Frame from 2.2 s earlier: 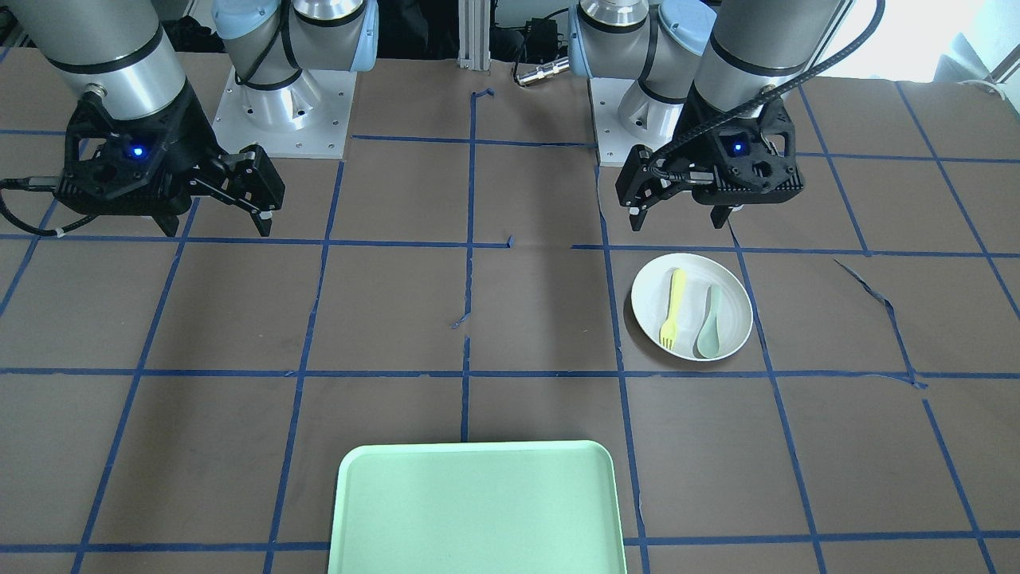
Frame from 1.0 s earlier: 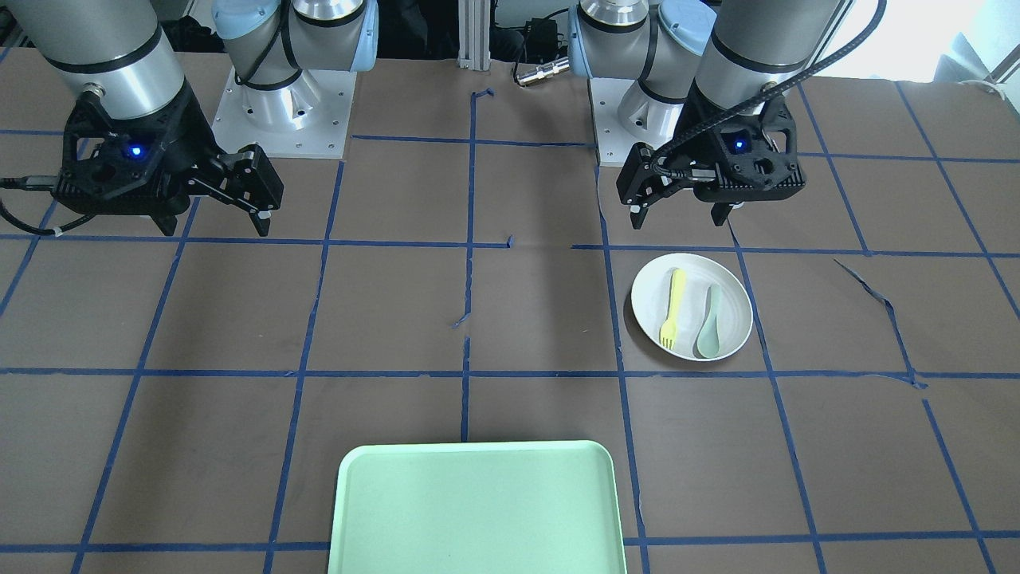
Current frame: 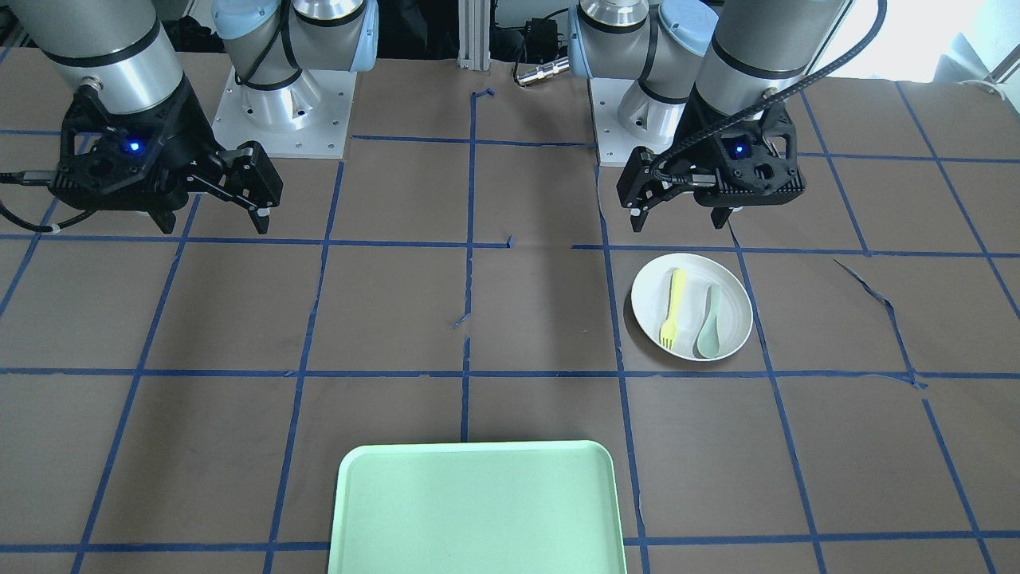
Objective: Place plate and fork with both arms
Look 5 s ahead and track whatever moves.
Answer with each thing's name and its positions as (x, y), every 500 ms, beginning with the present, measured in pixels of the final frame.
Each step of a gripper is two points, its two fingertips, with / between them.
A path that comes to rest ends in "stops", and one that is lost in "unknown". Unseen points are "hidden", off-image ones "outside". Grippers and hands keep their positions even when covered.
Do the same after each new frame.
white round plate: (692, 306) (692, 306) (692, 306) (692, 306) (692, 306) (692, 306) (692, 308) (693, 312) (686, 334) (632, 399) (578, 463)
yellow plastic fork: (673, 308) (673, 308) (673, 308) (673, 308) (673, 308) (673, 308) (674, 310) (675, 316) (667, 341) (612, 406) (558, 471)
pale green spoon: (709, 322) (709, 322) (709, 322) (709, 322) (709, 322) (709, 322) (712, 324) (713, 328) (706, 346) (654, 413) (602, 480)
robot's left gripper: (711, 223)/(638, 226) (711, 223)/(637, 226) (721, 238)/(651, 242) (777, 283)/(719, 284) (785, 302)/(740, 300) (769, 308)/(733, 307) (753, 310)/(734, 309) (744, 312)/(742, 312) (745, 329)/(743, 329) (716, 371)/(714, 371) (643, 452)/(641, 452)

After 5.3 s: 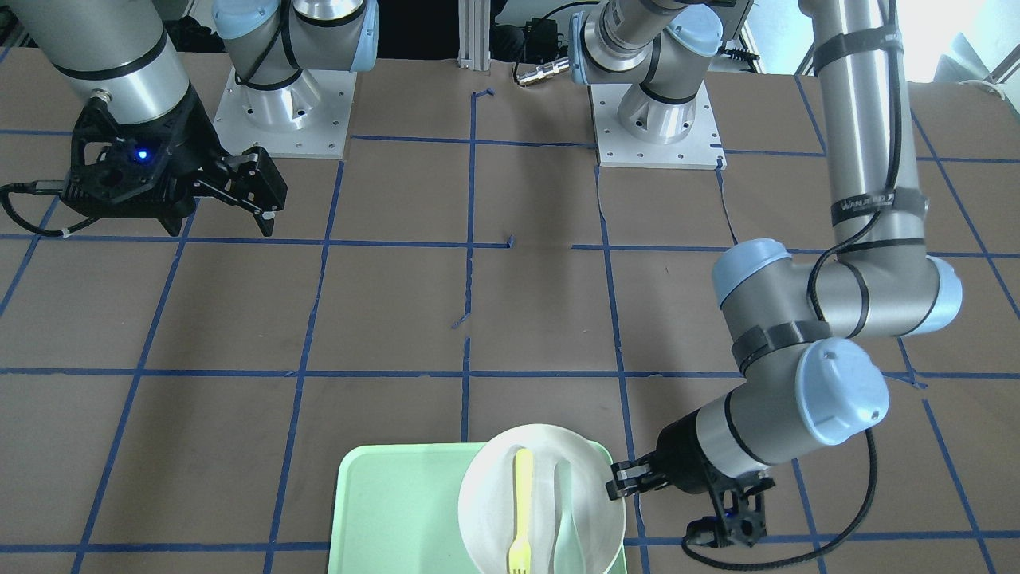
white round plate: (542, 505) (520, 519) (498, 533) (481, 544) stops
yellow plastic fork: (521, 515) (501, 527) (482, 538) (467, 547) stops
pale green spoon: (567, 525) (545, 535) (523, 546) (507, 553) stops
robot's left gripper: (593, 509)/(591, 510) (558, 539)/(555, 540) (554, 539)/(547, 540) (630, 476)/(573, 481) (671, 341)/(603, 346) (690, 261)/(621, 265) (699, 250)/(629, 256) stops
robot's right gripper: (267, 231)/(182, 230) (268, 231)/(183, 230) (268, 231)/(183, 230) (268, 231)/(183, 231) (268, 231)/(183, 230) (269, 231)/(184, 231) (276, 246)/(191, 247) (394, 338)/(315, 344) (482, 486)/(408, 482) (502, 529)/(434, 524) (492, 530)/(447, 527)

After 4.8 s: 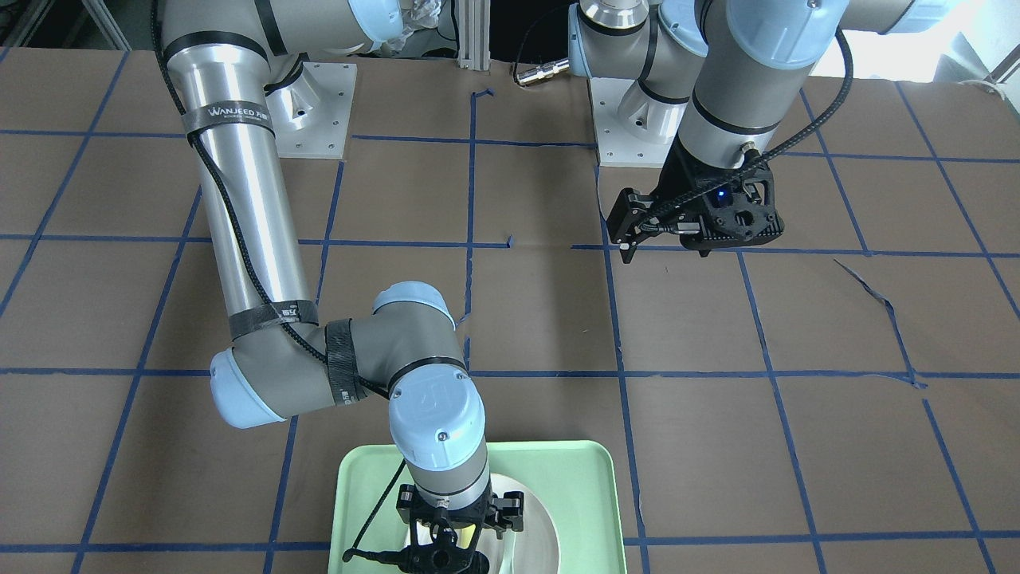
yellow plastic fork: (467, 547) (467, 547) (467, 547) (441, 547) (409, 548) (380, 548) stops
robot's left gripper: (697, 251)/(627, 257) (695, 252)/(626, 259) (695, 253)/(626, 259) (695, 253)/(626, 259) (695, 253)/(626, 259) (691, 252)/(624, 258) (691, 252)/(624, 259) (692, 252)/(624, 258) (692, 251)/(624, 258) (693, 249)/(625, 256) (693, 224)/(622, 229)
robot's right gripper: (500, 531)/(439, 526) (489, 529)/(450, 526) (487, 533)/(452, 530) (476, 531)/(459, 529) (450, 524)/(433, 524) (396, 533)/(379, 534) (401, 523)/(367, 525) (369, 474)/(293, 478) (319, 293)/(239, 291) (319, 218)/(241, 216) (318, 217)/(240, 214)

